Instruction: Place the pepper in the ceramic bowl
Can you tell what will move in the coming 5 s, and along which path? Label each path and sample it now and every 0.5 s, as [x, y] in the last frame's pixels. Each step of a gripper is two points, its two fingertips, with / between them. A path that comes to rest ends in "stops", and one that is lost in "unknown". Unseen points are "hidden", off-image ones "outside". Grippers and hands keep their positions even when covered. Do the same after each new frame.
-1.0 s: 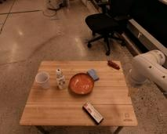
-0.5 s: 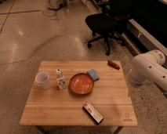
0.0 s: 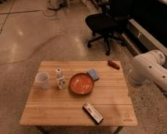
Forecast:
robot's right gripper: [128, 95]/[124, 79] [128, 95]/[124, 79] [129, 94]/[125, 78] [124, 82]/[122, 68] [117, 77]/[116, 65] [115, 71]/[115, 61] [116, 67]/[117, 57] [118, 67]/[119, 57] [117, 67]/[118, 57] [118, 68]/[118, 57] [117, 70]/[116, 60]

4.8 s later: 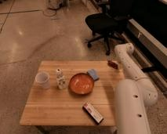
dark red pepper: [114, 65] [113, 65] [112, 68] [112, 66] [112, 66] [109, 73] [100, 83] [91, 85] [86, 83] stops
robot's right gripper: [118, 69]/[117, 59] [115, 71]/[114, 61] [114, 68]/[113, 65] [115, 66]/[115, 65] [116, 66]/[116, 65] [112, 73]/[112, 72] [103, 83]/[102, 82] [93, 82]/[93, 81] [90, 81]/[87, 77] [93, 83]/[84, 73] [93, 83]/[85, 73]

